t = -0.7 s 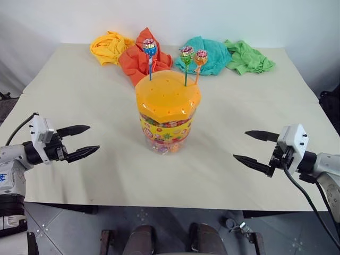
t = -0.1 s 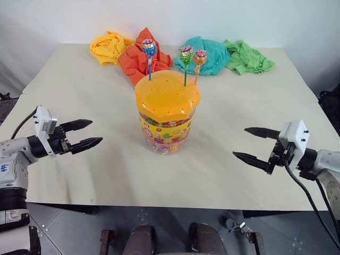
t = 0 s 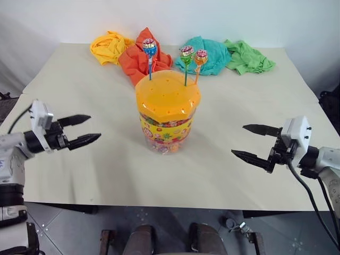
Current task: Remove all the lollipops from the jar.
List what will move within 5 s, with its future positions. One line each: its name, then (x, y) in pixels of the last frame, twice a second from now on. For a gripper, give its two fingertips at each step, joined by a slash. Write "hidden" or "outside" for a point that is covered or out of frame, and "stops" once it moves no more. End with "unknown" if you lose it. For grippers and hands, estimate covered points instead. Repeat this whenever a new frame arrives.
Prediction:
blue lollipop: (150, 56) (153, 56) (156, 55) (157, 41) (141, 33) (103, 87) (86, 142) (87, 147) (87, 148) (85, 150) (81, 152)
orange lollipop: (200, 64) (203, 64) (205, 64) (205, 64) (204, 64) (205, 65) (207, 65) (205, 64) (204, 64) (201, 63) (196, 61)
green lollipop: (186, 63) (190, 62) (192, 62) (192, 62) (189, 62) (188, 62) (190, 62) (189, 62) (187, 61) (183, 61) (178, 60)
left gripper: (91, 117)/(101, 134) (128, 75)/(137, 98) (158, 49)/(163, 71) (170, 41)/(171, 49) (153, 36)/(154, 39) (111, 90)/(112, 92) (93, 143)/(95, 145) (90, 126)/(98, 131) (85, 79)/(96, 98) (96, 63)/(96, 95) (104, 79)/(101, 112)
right gripper: (242, 126)/(231, 150) (239, 109)/(226, 137) (241, 99)/(225, 129) (249, 98)/(231, 128) (247, 98)/(232, 131) (231, 115)/(225, 150) (220, 126)/(219, 160) (227, 115)/(223, 148) (236, 90)/(226, 121) (225, 63)/(212, 90) (200, 57)/(191, 74)

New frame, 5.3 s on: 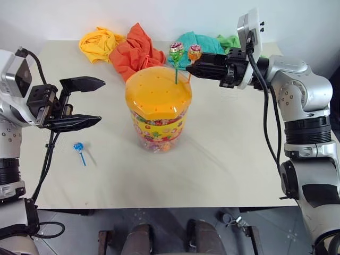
orange lollipop: (193, 60) (202, 17) (245, 80) (236, 142) (244, 147) (241, 146) stops
green lollipop: (176, 60) (182, 57) (180, 56) (184, 56) (185, 56) (183, 56) (183, 56) (177, 57) (175, 46) (220, 80) (246, 141)
left gripper: (106, 83)/(101, 118) (107, 81)/(103, 116) (113, 83)/(108, 116) (120, 95)/(113, 127) (120, 112)/(111, 145) (114, 107)/(107, 140) (102, 84)/(97, 120) (82, 91)/(83, 122) (70, 91)/(74, 120) (100, 104)/(97, 141) (148, 137)/(137, 178)
right gripper: (191, 59)/(185, 68) (194, 18)/(192, 22) (240, 81)/(239, 84) (234, 140)/(232, 142) (243, 136)/(238, 141) (240, 93)/(223, 109) (192, 57)/(183, 78) (176, 54)/(170, 72) (169, 47)/(167, 53) (214, 81)/(212, 84) (243, 140)/(241, 142)

